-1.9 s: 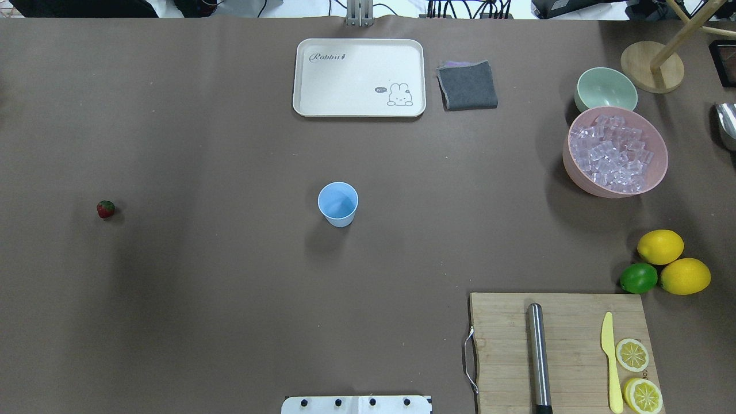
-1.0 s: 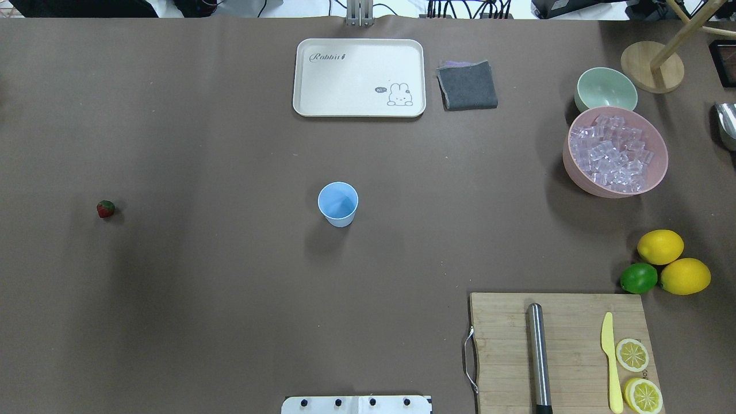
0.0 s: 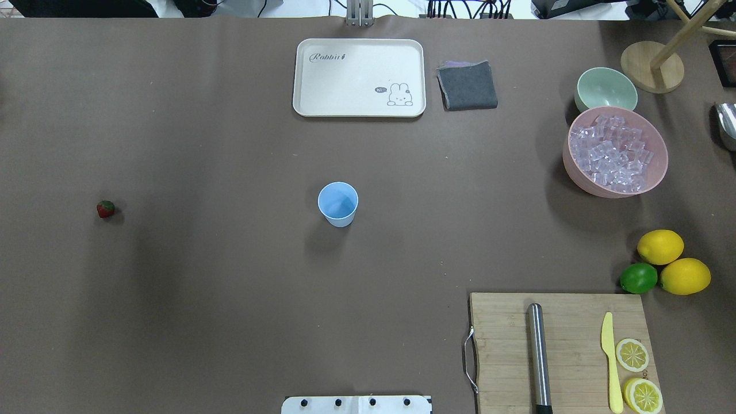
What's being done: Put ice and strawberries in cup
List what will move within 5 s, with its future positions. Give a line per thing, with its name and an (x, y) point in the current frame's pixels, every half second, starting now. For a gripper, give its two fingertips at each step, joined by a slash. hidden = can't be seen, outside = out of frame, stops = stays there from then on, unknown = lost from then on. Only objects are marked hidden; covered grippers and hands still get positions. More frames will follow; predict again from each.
clear ice cube: (620, 179) (620, 179) (620, 179) (620, 179) (620, 179) (620, 179) (620, 179) (621, 181) (621, 182) (619, 179) (605, 158)
robot's right gripper: outside outside (732, 88)/outside (648, 113)/(690, 113) (606, 150)/(646, 150) (598, 169)/(638, 166) (602, 176)/(641, 172) (603, 180)/(636, 176) (610, 180)/(627, 178) (609, 178)/(623, 176) (602, 161)/(617, 159)

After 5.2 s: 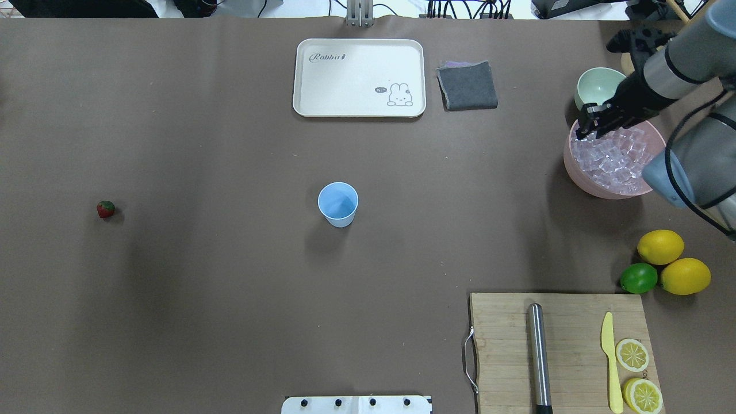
clear ice cube: (590, 136) (531, 115) (452, 122) (394, 159) (343, 192) (341, 199) (338, 205) stops
robot's right gripper: (581, 137)/(596, 136) (521, 113)/(537, 113) (437, 123)/(454, 123) (366, 162)/(384, 160) (333, 191)/(351, 188) (332, 194)/(349, 191) (331, 198)/(348, 195) (325, 202)/(352, 197) (347, 161)/(390, 158) (456, 119)/(496, 115) (578, 136)/(616, 126)

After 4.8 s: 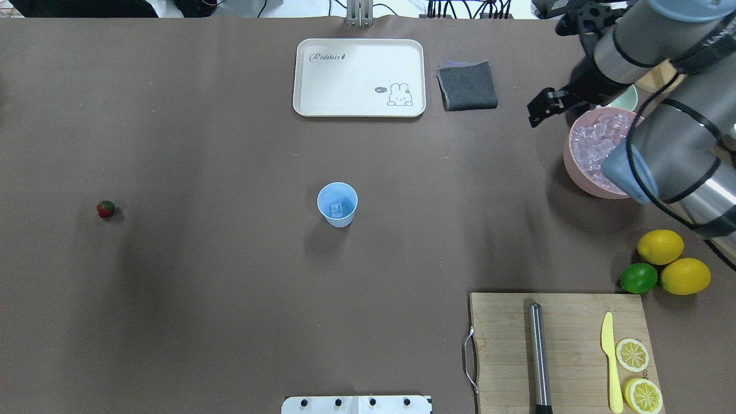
robot's right gripper: (536, 124)/(575, 116) (627, 158)/(663, 144) (626, 162)/(659, 147) (608, 146)/(642, 133) (608, 155)/(643, 142) (601, 163)/(634, 149) (601, 163)/(631, 151) (603, 163)/(625, 153) (604, 160)/(619, 154) stops

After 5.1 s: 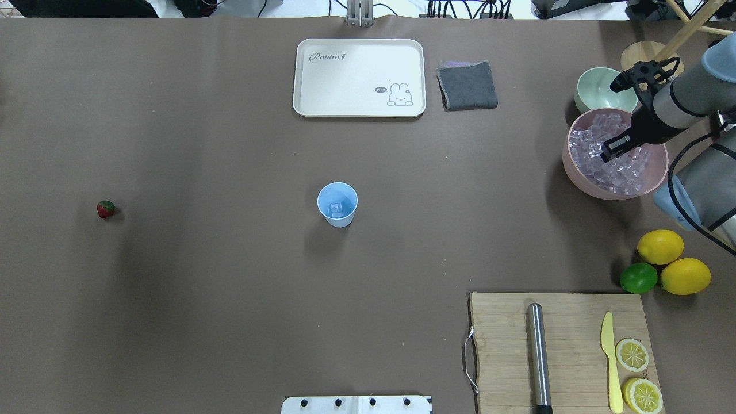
clear ice cube: (613, 155) (612, 153) (614, 149) (595, 135) (556, 115) (497, 111) (404, 153) (353, 192) (336, 202) stops
robot's right gripper: (604, 157)/(614, 153) (603, 156)/(612, 152) (602, 152)/(611, 148) (606, 142)/(615, 138) (572, 114)/(582, 110) (485, 113)/(497, 111) (394, 152)/(406, 150) (340, 206)/(353, 205) (333, 202)/(346, 201) (338, 197)/(349, 196) (337, 209)/(348, 208)

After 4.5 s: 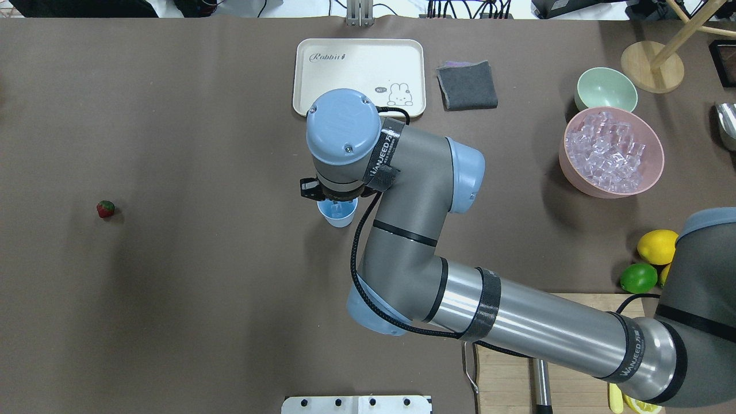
robot's right gripper: (338, 199)/(349, 197) (337, 210)/(348, 208) (337, 209)/(350, 207) (325, 204)/(353, 201) (349, 168)/(381, 165) (456, 137)/(488, 131) (556, 123)/(586, 114) (614, 145)/(642, 132) (625, 155)/(654, 141) (608, 160)/(635, 147) (603, 164)/(629, 150)

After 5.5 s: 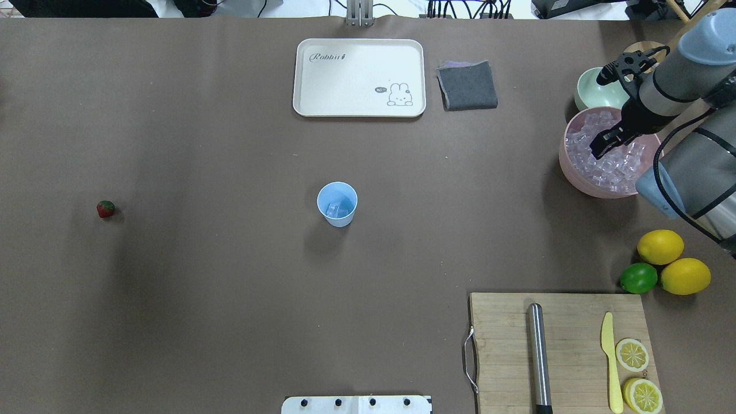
robot's right gripper: (597, 155)/(623, 142) (599, 153)/(628, 141) (597, 160)/(625, 147) (599, 163)/(627, 150) (599, 165)/(626, 152) (596, 165)/(623, 152) (583, 163)/(608, 152) (581, 162)/(603, 152) (585, 160)/(597, 154) (587, 159)/(594, 155) (583, 163)/(604, 153)

